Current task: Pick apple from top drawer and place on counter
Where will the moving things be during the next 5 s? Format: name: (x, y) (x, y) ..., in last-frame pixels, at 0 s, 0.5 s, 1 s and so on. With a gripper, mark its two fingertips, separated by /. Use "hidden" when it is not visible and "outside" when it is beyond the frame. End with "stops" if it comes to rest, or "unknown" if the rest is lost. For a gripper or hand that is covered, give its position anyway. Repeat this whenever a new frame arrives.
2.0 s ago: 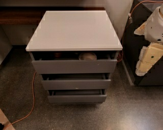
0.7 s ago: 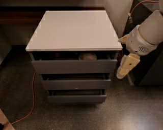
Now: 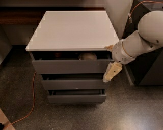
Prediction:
red apple: (58, 53) (58, 53) (58, 53) (58, 53) (58, 53) (58, 53) (58, 53) (58, 53) (58, 55) (57, 58) (57, 61)
grey drawer: (75, 62) (75, 62) (75, 62) (75, 62) (75, 62) (75, 62) (75, 62) (75, 62) (75, 63) (74, 66) (74, 68)
green and yellow sponge: (77, 51) (77, 51) (77, 51) (77, 51) (77, 51) (77, 51) (77, 51) (77, 51) (77, 52) (76, 54) (76, 57)
white paper bowl: (88, 58) (88, 58) (88, 58) (88, 58) (88, 58) (88, 58) (88, 58) (88, 58) (88, 59) (88, 62) (89, 66)
robot gripper: (105, 81)/(105, 48) (103, 83)/(102, 50) (98, 84)/(96, 53) (93, 85)/(89, 56) (89, 84)/(85, 57) (87, 82)/(83, 57) (84, 81)/(80, 56) (82, 78)/(80, 57) (81, 76)/(79, 60) (80, 73)/(79, 64) (79, 75)/(79, 69)

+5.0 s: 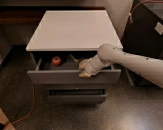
red apple: (57, 61) (56, 64) (55, 67) (55, 69) (55, 70) (55, 71) (55, 71) (55, 71) (55, 71) (54, 72) (54, 73)
grey drawer: (74, 68) (74, 71) (74, 73) (74, 74) (74, 75) (74, 76) (74, 76) (74, 76) (74, 76) (74, 76) (74, 77)
green and yellow sponge: (76, 57) (76, 59) (76, 61) (76, 63) (76, 64) (76, 64) (76, 64) (76, 64) (76, 64) (76, 65) (76, 66)
white paper bowl: (89, 66) (89, 69) (89, 72) (89, 74) (89, 76) (90, 76) (90, 76) (90, 76) (90, 76) (90, 77) (90, 79)
robot gripper: (79, 75)/(79, 69) (79, 79)/(79, 73) (79, 82)/(79, 77) (79, 84)/(79, 80) (80, 85)/(80, 82) (80, 83)/(80, 81) (80, 77)/(79, 75) (78, 75)/(78, 73) (77, 77)/(77, 76) (77, 80)/(76, 78) (77, 84)/(77, 82)

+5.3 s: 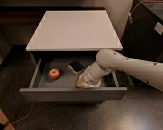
red apple: (54, 74) (53, 79) (52, 84) stops
grey drawer: (74, 78) (73, 82) (73, 85) stops
green and yellow sponge: (76, 67) (76, 71) (76, 76) stops
white paper bowl: (90, 80) (90, 86) (91, 91) stops
robot gripper: (77, 86)/(77, 84) (78, 92)/(78, 90) (80, 99)/(79, 96) (79, 98)/(79, 96) (75, 91)/(75, 89) (70, 84)/(70, 81) (66, 92)/(70, 66) (66, 91)/(70, 65) (64, 89)/(69, 64) (62, 87)/(67, 63) (58, 87)/(63, 64)

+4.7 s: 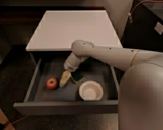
red apple: (52, 84) (52, 84) (52, 84) (52, 83) (52, 82) (53, 79) (54, 73) (56, 66) (55, 63) (55, 59) (55, 53)
robot gripper: (61, 86)/(66, 63) (56, 87)/(61, 64) (52, 89)/(56, 66) (51, 89)/(54, 71) (51, 89)/(52, 76) (52, 86)/(53, 74) (53, 79)/(54, 68) (54, 73)/(55, 61) (54, 70)/(55, 58) (53, 66)/(54, 54) (53, 60)/(54, 49)

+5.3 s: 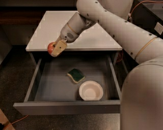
red apple: (55, 49) (59, 41) (60, 38) (61, 37) (63, 36) (66, 35) (70, 36) (72, 37) (73, 37) stops
robot gripper: (53, 56)/(54, 45) (57, 47)/(58, 37) (57, 43)/(59, 34) (57, 42)/(60, 33) (58, 39)/(63, 33) (61, 37)/(69, 35) (64, 37)/(75, 36) (66, 38)/(77, 37) (65, 38)/(80, 36) (64, 38)/(83, 35) (63, 38)/(86, 34)

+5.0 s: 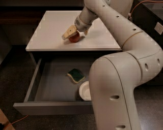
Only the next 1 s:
robot gripper: (63, 38)/(86, 34) (62, 36)/(85, 31) (61, 34)/(85, 28)

